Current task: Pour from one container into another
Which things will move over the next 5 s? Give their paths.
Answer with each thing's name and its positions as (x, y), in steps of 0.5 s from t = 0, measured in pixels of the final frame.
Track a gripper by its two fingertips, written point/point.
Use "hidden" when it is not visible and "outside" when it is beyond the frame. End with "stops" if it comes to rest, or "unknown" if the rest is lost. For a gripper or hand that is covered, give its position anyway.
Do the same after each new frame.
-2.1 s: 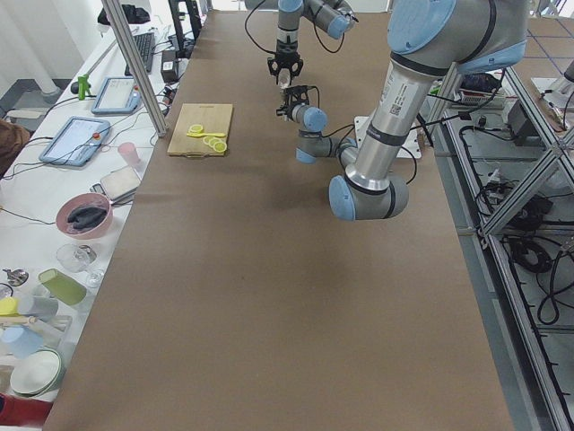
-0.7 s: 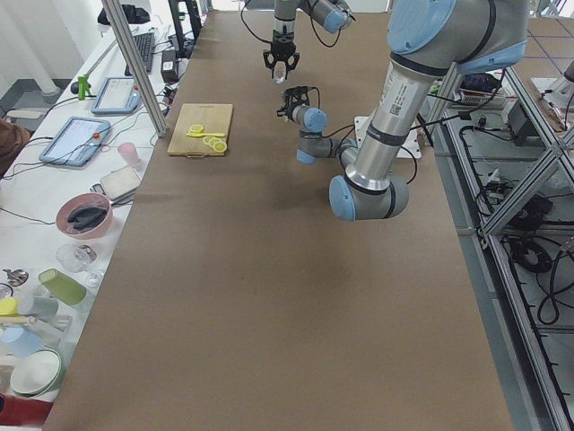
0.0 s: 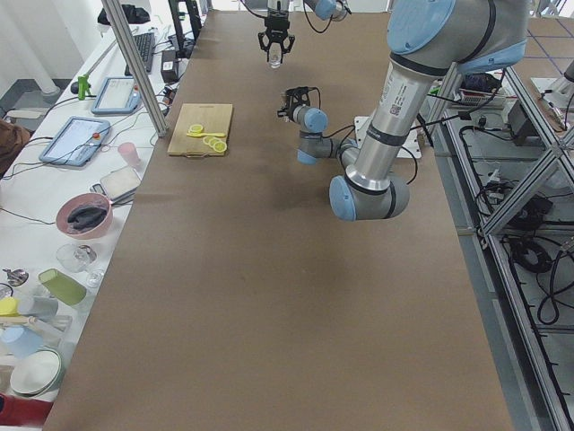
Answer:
small clear glass cup: (275, 57) (272, 44) (268, 31) (266, 25) (265, 27) (264, 29) (263, 32) (262, 38) (262, 46) (263, 56) (262, 59)
steel jigger: (286, 108) (279, 110) (271, 113) (263, 119) (255, 129) (247, 138) (242, 149) (240, 160) (243, 166) (250, 167) (252, 178)
robot's left gripper: (284, 109)/(288, 108) (281, 110)/(285, 109) (270, 113)/(274, 112) (255, 119)/(259, 118) (243, 125)/(247, 124) (237, 139)/(241, 137) (233, 152)/(237, 150) (232, 164)/(235, 162) (236, 170)/(240, 168) (244, 170)/(247, 168) (242, 171)/(245, 168)
robot's right gripper: (281, 66)/(269, 65) (274, 48)/(263, 47) (271, 39)/(260, 36) (274, 34)/(264, 31) (272, 33)/(263, 30) (269, 37)/(260, 33) (266, 40)/(258, 36) (265, 44)/(258, 40) (265, 55)/(257, 51) (265, 63)/(258, 59) (266, 67)/(259, 63)

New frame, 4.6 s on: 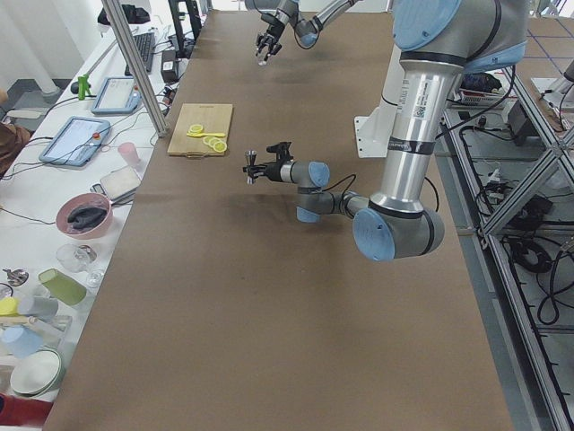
small clear glass cup: (263, 57) (262, 60) (261, 62) (261, 64) (265, 66) (269, 67) (273, 68) stops
steel jigger: (251, 167) (252, 179) (253, 192) (254, 201) (253, 202) stops
robot's left gripper: (244, 169)/(248, 168) (241, 172)/(244, 170) (245, 197)/(247, 194) (247, 207)/(249, 203) (248, 205)/(250, 201) (244, 208)/(246, 204) stops
robot's right gripper: (265, 64)/(259, 60) (266, 67)/(259, 64) (264, 70)/(257, 66) (264, 71)/(257, 67) (268, 73)/(261, 69) (273, 73)/(266, 70) (276, 75)/(268, 72) (279, 76)/(271, 74) stops

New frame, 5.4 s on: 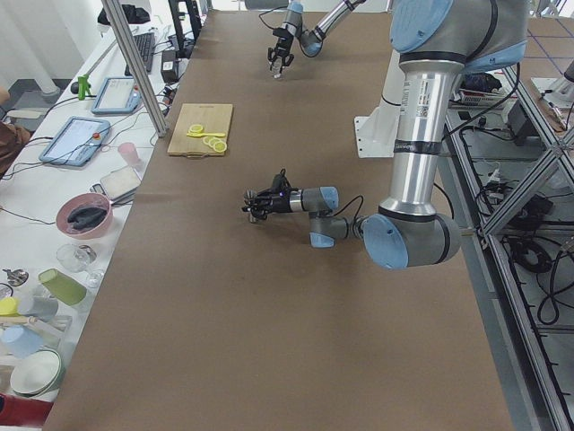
robot's left gripper: (243, 209)/(246, 203) (243, 210)/(246, 202) (243, 214)/(249, 200) (244, 216)/(250, 199) (247, 214)/(254, 197) (247, 205)/(255, 188) (247, 191)/(257, 176) (238, 171)/(251, 157) (229, 176)/(243, 163) (220, 198)/(232, 179) (231, 227)/(240, 204)
robot's right gripper: (281, 77)/(272, 74) (280, 76)/(272, 73) (279, 76)/(271, 73) (279, 76)/(271, 73) (280, 76)/(271, 73) (280, 76)/(271, 73) (280, 75)/(271, 72) (279, 72)/(269, 69) (279, 68)/(270, 65) (275, 56)/(264, 51) (270, 44)/(258, 38)

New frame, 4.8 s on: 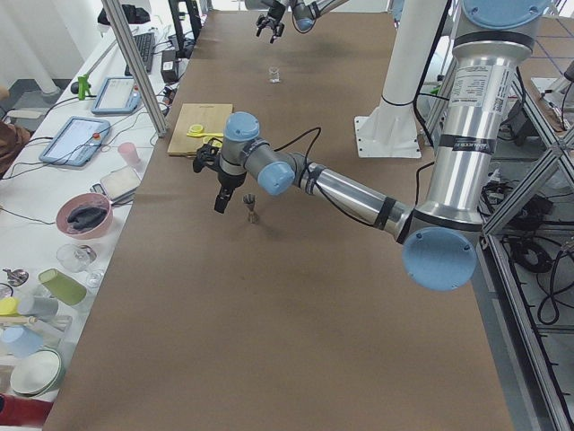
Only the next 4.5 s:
robot's left gripper: (222, 213)/(232, 191) (252, 259)/(255, 233) (262, 299)/(257, 269) (264, 315)/(259, 282) (261, 308)/(257, 276) (260, 303)/(258, 271) (258, 299)/(256, 268) (260, 297)/(257, 266) (257, 298)/(254, 268) (255, 299)/(253, 268)
robot's right gripper: (272, 47)/(259, 41) (269, 38)/(260, 31) (272, 31)/(269, 22) (282, 25)/(284, 18) (283, 22)/(287, 16) (285, 20)/(288, 13) stops

